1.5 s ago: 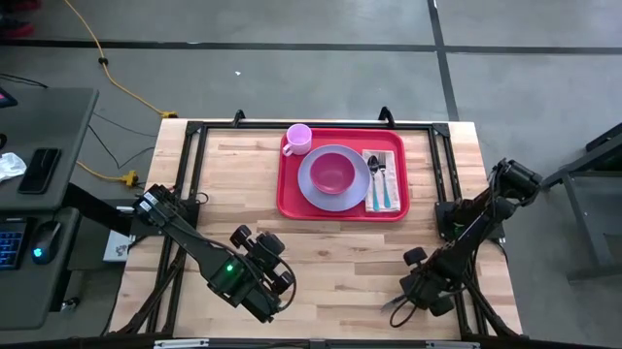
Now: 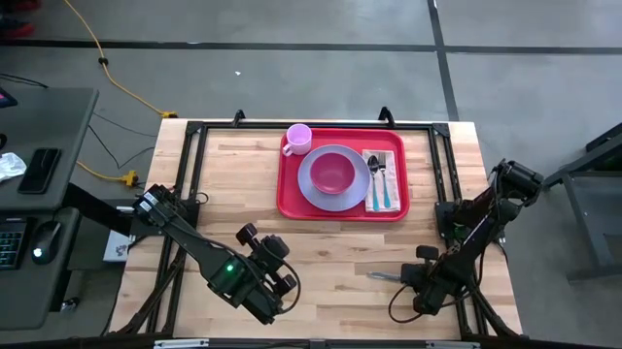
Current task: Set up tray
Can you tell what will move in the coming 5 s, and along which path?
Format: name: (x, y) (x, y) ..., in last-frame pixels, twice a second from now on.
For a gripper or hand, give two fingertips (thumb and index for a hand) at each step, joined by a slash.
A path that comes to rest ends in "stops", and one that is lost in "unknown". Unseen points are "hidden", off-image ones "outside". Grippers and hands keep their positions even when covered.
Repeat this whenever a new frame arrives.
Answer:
knife with cream handle: (402, 279) (402, 277) (401, 275) (397, 271) (391, 267) (388, 257) (394, 231) (405, 192) (402, 173) (394, 165) (393, 167)
robot's left gripper: (284, 243)/(286, 246) (288, 239)/(290, 242) (285, 244)/(286, 246) (276, 244)/(277, 246) (268, 243)/(268, 245) (264, 243)/(264, 245) (262, 246)/(262, 247) (262, 245)/(262, 247) (263, 239)/(263, 241) (262, 243)/(262, 245) (261, 246)/(261, 248)
robot's right gripper: (411, 282)/(411, 279) (410, 283)/(411, 280) (409, 280)/(410, 277) (409, 280)/(409, 278) (401, 279)/(402, 277) (401, 270)/(402, 268) (401, 245)/(403, 243) (408, 204)/(410, 203) (402, 184)/(404, 183) (390, 176)/(392, 176) (392, 176)/(395, 176)

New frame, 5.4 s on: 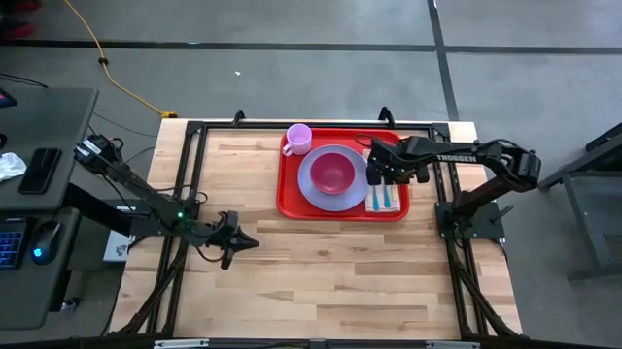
robot's left gripper: (259, 244)/(259, 246) (256, 241)/(256, 243) (255, 240)/(254, 242) (255, 240)/(254, 242) (254, 240)/(254, 242) (254, 240)/(254, 242) (254, 239)/(253, 241) (250, 225)/(250, 226) (243, 217)/(243, 219) (238, 215)/(237, 217) (239, 219)/(238, 222)
robot's right gripper: (390, 182)/(392, 182) (390, 179)/(392, 179) (389, 186)/(391, 186) (389, 187)/(393, 188) (386, 189)/(392, 189) (388, 184)/(394, 183) (390, 174)/(396, 173) (409, 154)/(416, 152) (420, 142)/(427, 140) (439, 137)/(446, 134) (449, 139)/(454, 136)

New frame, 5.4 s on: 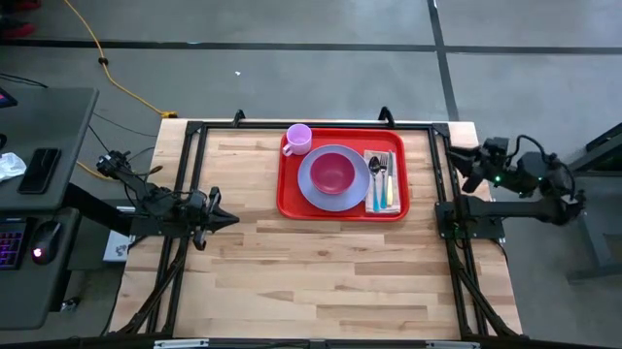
human hand: outside outside outside outside outside outside outside outside (0, 209)/(7, 200) (8, 229)/(23, 214) (23, 246)/(40, 228)
robot's right gripper: (441, 152)/(444, 148) (415, 169)/(417, 165) (399, 178)/(400, 174) (391, 189)/(392, 184) stops

